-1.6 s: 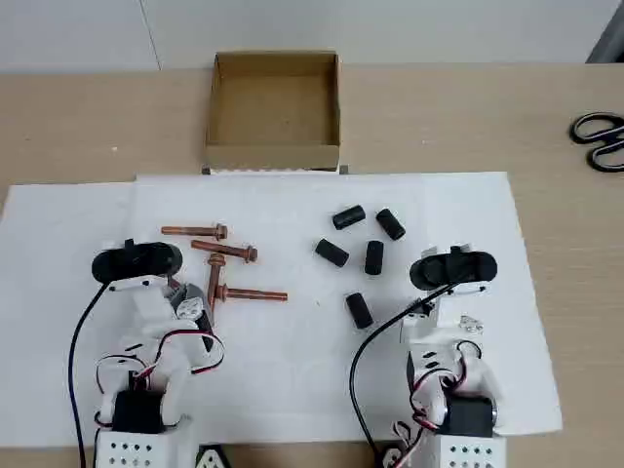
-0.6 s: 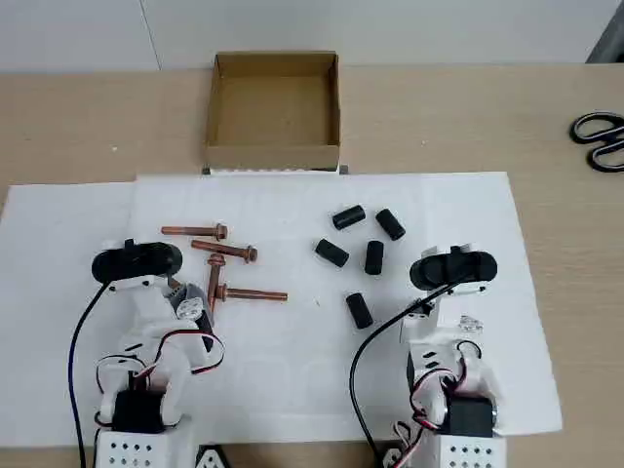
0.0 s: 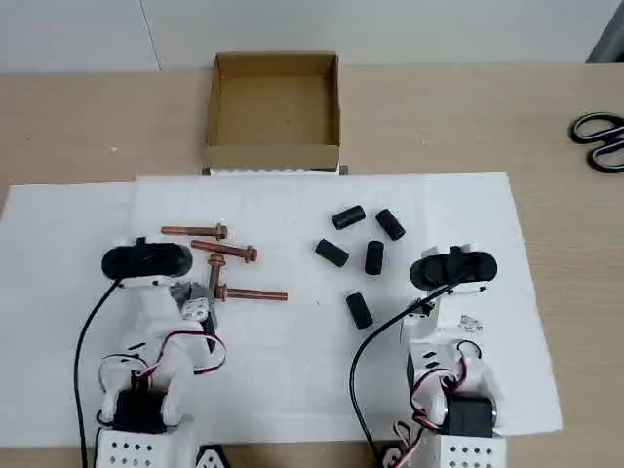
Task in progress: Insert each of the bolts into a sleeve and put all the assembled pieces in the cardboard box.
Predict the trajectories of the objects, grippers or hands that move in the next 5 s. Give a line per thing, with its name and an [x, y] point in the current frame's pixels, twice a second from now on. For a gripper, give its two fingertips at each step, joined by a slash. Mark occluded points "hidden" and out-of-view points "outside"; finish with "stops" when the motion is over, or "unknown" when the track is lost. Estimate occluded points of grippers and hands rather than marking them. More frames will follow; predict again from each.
black sleeve: [390, 224] [390, 224] [390, 224] [390, 224] [390, 224] hidden [390, 224] [390, 224] [390, 224] [400, 221] [447, 221]
left gripper: [184, 284]/[196, 282] [176, 266]/[188, 265] [168, 248]/[179, 248] [164, 235]/[175, 235] [175, 239]/[186, 240] [177, 240]/[188, 242] [178, 240]/[188, 242] [178, 239]/[189, 241] [179, 239]/[189, 241] [180, 242]/[190, 244] [183, 240]/[194, 245]
right gripper: [425, 284]/[437, 282] [431, 269]/[443, 269] [438, 255]/[449, 257] [441, 237]/[453, 239] [423, 214]/[438, 209] [387, 227]/[405, 215] [378, 224]/[400, 211] [379, 230]/[401, 217] [382, 231]/[401, 219] [391, 226]/[408, 215] [438, 224]/[456, 215]

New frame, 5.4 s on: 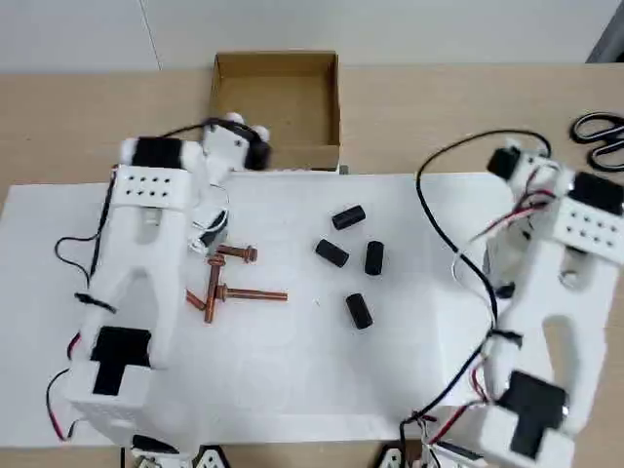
black sleeve: [503, 284] [505, 322] [505, 325] [499, 332] [499, 332] [499, 332] [517, 309] hidden hidden hidden hidden
copper bolt: [225, 251] [225, 251] [225, 251] [225, 251] [225, 252] [226, 251] [234, 197] hidden [242, 200] [233, 239] [235, 259]
left gripper: [192, 229]/[204, 241] [193, 230]/[196, 256] [202, 231]/[203, 257] [221, 240]/[218, 261] [227, 243]/[225, 261] [228, 246]/[226, 256] [237, 192]/[238, 203] [216, 187]/[225, 196] [234, 189]/[249, 192] [223, 225]/[242, 221] [217, 247]/[237, 239]
right gripper: [493, 284]/[513, 280] [495, 320]/[515, 318] [495, 323]/[514, 321] [489, 331]/[509, 329] [489, 331]/[509, 329] [489, 331]/[509, 329] [507, 308]/[527, 305] [462, 281]/[484, 277] [444, 283]/[466, 279] [421, 273]/[443, 268] [366, 288]/[385, 278]

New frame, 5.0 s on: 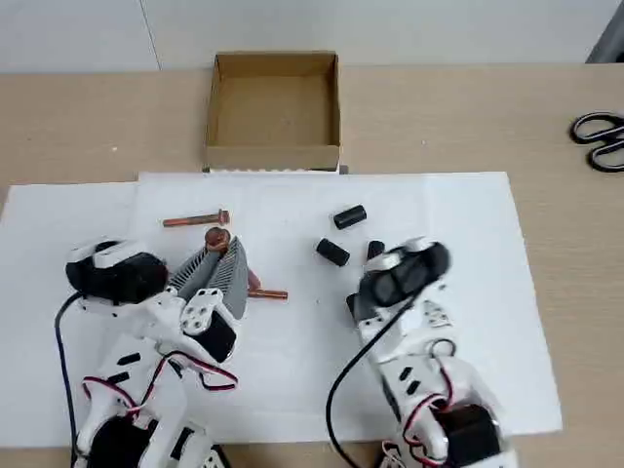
copper bolt: [235, 259] [251, 251] [277, 265] [283, 270] [290, 277] [300, 290] [310, 303] [310, 305] [313, 308] [337, 287] [367, 260]
left gripper: [217, 247]/[237, 239] [232, 239]/[251, 230] [260, 251]/[279, 244] [266, 257]/[285, 250] [273, 264]/[291, 258] [284, 278]/[301, 273] [294, 292]/[310, 288] [283, 290]/[311, 304] [261, 281]/[305, 306] [236, 277]/[274, 297] [210, 274]/[237, 285]
right gripper: [366, 288]/[385, 278] [303, 306]/[321, 293] [299, 307]/[317, 294] [300, 307]/[318, 295] [301, 309]/[319, 296] [301, 310]/[319, 297] [301, 311]/[319, 298] [301, 312]/[318, 299] [303, 313]/[321, 300] [327, 291]/[346, 280] [355, 264]/[376, 255]

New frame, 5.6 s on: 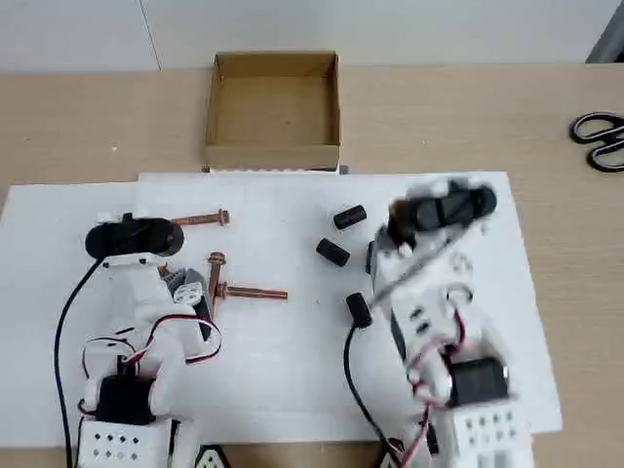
black sleeve: [401, 228] hidden hidden hidden hidden [327, 111] stops
copper bolt: [402, 227] [370, 125] [327, 79] hidden [327, 107] [327, 111] [326, 113] hidden [324, 113] stops
left gripper: [178, 271]/[192, 270] [198, 275]/[211, 274] [215, 282]/[227, 280] stops
right gripper: [389, 231]/[411, 224] [358, 130]/[379, 122] [316, 87]/[335, 79] [310, 100]/[329, 93] [316, 108]/[334, 104] [318, 111]/[335, 110] [315, 111]/[336, 113] [308, 113]/[333, 119] [313, 161]/[340, 171] [320, 182]/[346, 194] [327, 194]/[352, 208]

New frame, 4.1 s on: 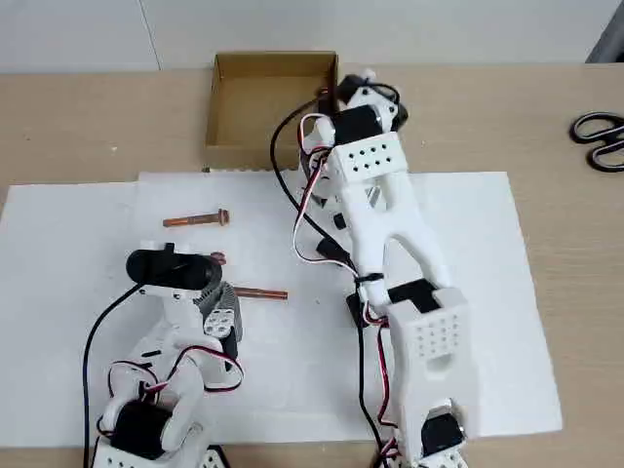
black sleeve: [350, 216] [349, 217] [349, 218] [348, 218] [348, 218] [343, 194] [358, 198] [390, 233] [422, 268] [430, 279] [443, 294]
left gripper: [215, 283]/[227, 282] [215, 283]/[227, 282] [215, 283]/[227, 282] [215, 283]/[227, 282] [215, 283]/[227, 282] [207, 276]/[221, 275] [199, 256]/[213, 255] [193, 229]/[206, 230] [187, 203]/[200, 205] [179, 213]/[191, 223] [175, 216]/[184, 235]
right gripper: [315, 173]/[341, 183] [321, 185]/[347, 197] [328, 197]/[353, 211] [334, 209]/[359, 225] [337, 212]/[358, 222] [333, 190]/[353, 196] [349, 196]/[368, 199] [381, 232]/[399, 230] [413, 269]/[431, 262] [422, 282]/[439, 273] [434, 297]/[451, 289]

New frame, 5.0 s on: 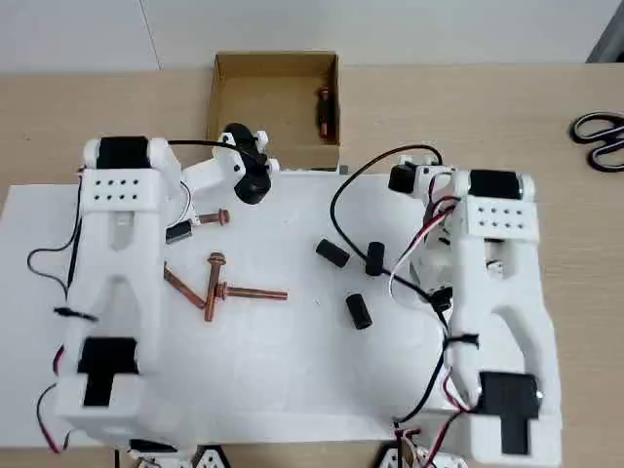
black sleeve: [443, 294] [456, 307] [467, 317] [467, 317] [467, 317] [467, 317] [467, 317] [467, 317] [467, 317] [467, 317] [459, 313]
copper bolt: [197, 219] [197, 219] [197, 219] hidden hidden hidden [196, 205] [197, 206] hidden [198, 188] [200, 177]
left gripper: [175, 216]/[184, 235] [185, 212]/[193, 231] [194, 208]/[201, 228] [198, 208]/[204, 228] [202, 209]/[208, 228] [199, 202]/[205, 220] [197, 196]/[202, 211] [198, 197]/[204, 214] [201, 199]/[206, 212] [203, 188]/[208, 199] [203, 171]/[209, 181]
right gripper: [434, 297]/[451, 289] [447, 309]/[465, 301] [457, 319]/[476, 311] [457, 319]/[476, 311] [457, 319]/[476, 311] [457, 319]/[476, 311] [457, 319]/[476, 311] [457, 319]/[476, 311] [457, 319]/[476, 311] [457, 319]/[476, 311] [449, 315]/[468, 307]

